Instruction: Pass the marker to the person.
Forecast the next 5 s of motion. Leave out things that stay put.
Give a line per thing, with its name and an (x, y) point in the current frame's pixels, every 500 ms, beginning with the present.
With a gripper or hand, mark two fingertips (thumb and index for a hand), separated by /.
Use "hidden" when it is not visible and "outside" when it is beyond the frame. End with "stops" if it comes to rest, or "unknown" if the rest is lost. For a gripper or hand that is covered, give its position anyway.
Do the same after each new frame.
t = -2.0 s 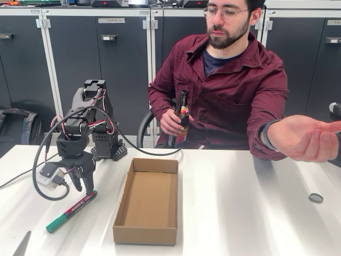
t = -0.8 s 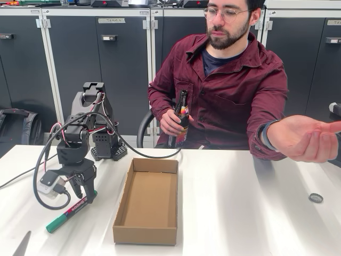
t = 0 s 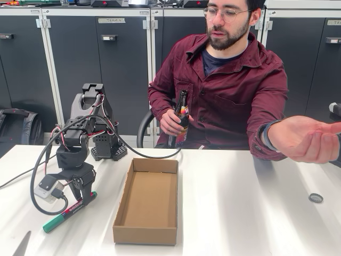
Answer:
green-capped marker: (70, 212) (75, 190) (83, 147) (126, 112) (177, 94) (211, 87) (225, 89) (237, 91) (241, 90) stops
hand on the right: (340, 126)/(335, 137) (340, 126)/(334, 137) (340, 127)/(334, 137) (340, 126)/(332, 137) (340, 126)/(328, 136) (340, 126)/(325, 136) (339, 128)/(322, 137) (338, 128)/(320, 138) (338, 128)/(320, 137) (335, 132)/(317, 141) (281, 143)/(254, 149)
gripper: (80, 204)/(83, 206) (85, 184)/(89, 185) (91, 154)/(96, 153) (122, 134)/(128, 131) (189, 107)/(194, 103) (208, 118)/(213, 115) (216, 124)/(220, 120) (236, 106)/(239, 103) stops

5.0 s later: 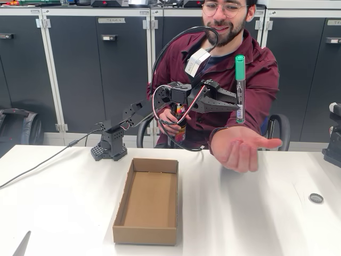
green-capped marker: (240, 89) (235, 106) (214, 131) (221, 118) (234, 148) (246, 159) (241, 172) (215, 202) (168, 239) hidden hidden
hand on the right: (281, 143)/(254, 149) (275, 141)/(248, 140) (265, 143)/(233, 148) (257, 142)/(224, 143) (243, 141)/(225, 145) (245, 149)/(237, 150) (240, 163)/(234, 166) (220, 199)/(214, 208) (182, 237)/(171, 243) (162, 254)/(147, 255) (165, 255)/(150, 255)
gripper: (238, 108)/(241, 104) (232, 121)/(235, 118) (212, 143)/(216, 139) (219, 132)/(223, 128) (210, 150)/(227, 138) (183, 140)/(202, 129) (133, 155)/(154, 148) (126, 161)/(146, 154) (130, 160)/(150, 153) stops

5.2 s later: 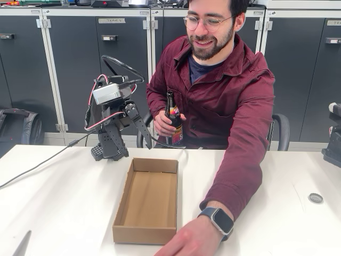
hand on the right: (167, 255)/(152, 255) (183, 201)/(176, 225) (244, 50)/(247, 35) (231, 30)/(231, 20) (222, 37)/(219, 30) (207, 145)/(209, 145) (189, 241)/(181, 245) (187, 254)/(175, 255) (185, 254)/(173, 255) (183, 253)/(170, 255) (180, 252)/(167, 255)

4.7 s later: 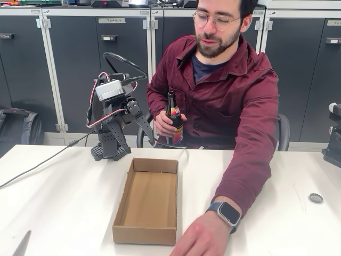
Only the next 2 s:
green-capped marker: hidden (137, 255) (140, 241) (144, 218) (149, 195)
hand on the right: (182, 253)/(169, 255) (178, 251)/(165, 255) (176, 238)/(164, 241) (174, 217)/(164, 217) (172, 196)/(165, 193)
gripper: (131, 155)/(152, 148) (131, 155)/(152, 148) (131, 156)/(152, 148) (128, 149)/(148, 142) (127, 149)/(147, 141)

